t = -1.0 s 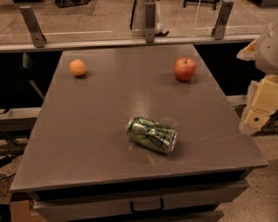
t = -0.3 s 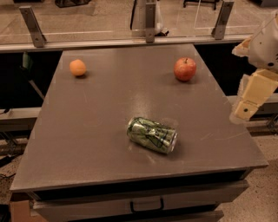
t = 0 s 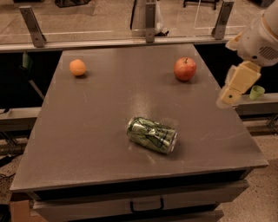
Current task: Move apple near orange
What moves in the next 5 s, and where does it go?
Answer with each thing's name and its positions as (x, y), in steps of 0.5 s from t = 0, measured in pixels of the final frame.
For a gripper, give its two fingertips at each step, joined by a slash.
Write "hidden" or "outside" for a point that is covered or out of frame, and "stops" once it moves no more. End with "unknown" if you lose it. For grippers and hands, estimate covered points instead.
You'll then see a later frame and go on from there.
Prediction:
red apple: (185, 69) (185, 69) (185, 69) (184, 70) (183, 71) (183, 67) (183, 56) (182, 56) (163, 54) (132, 51) (113, 52)
robot gripper: (222, 104)/(227, 46) (203, 88)/(214, 43) (190, 78)/(200, 55) (185, 78)/(193, 58) (180, 77)/(187, 61) (177, 73)/(182, 60) (179, 62)/(182, 49) (177, 62)/(181, 48) (159, 59)/(163, 46) (127, 57)/(132, 44) (108, 59)/(113, 45)

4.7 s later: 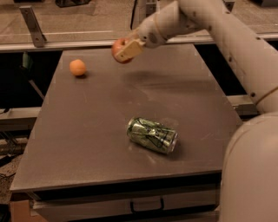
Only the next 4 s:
red apple: (123, 51) (108, 53) (99, 58) (96, 62) (95, 65) (94, 67) stops
small orange: (78, 68) (78, 68) (78, 68) (78, 68) (77, 68) (76, 67) (72, 66) stops
robot gripper: (118, 57)/(124, 43) (102, 60)/(108, 46) (93, 64)/(99, 51) (89, 68)/(96, 55) (88, 70)/(95, 57) (89, 71)/(98, 57) (95, 70)/(108, 52) (110, 66)/(126, 44) (140, 54)/(157, 29)

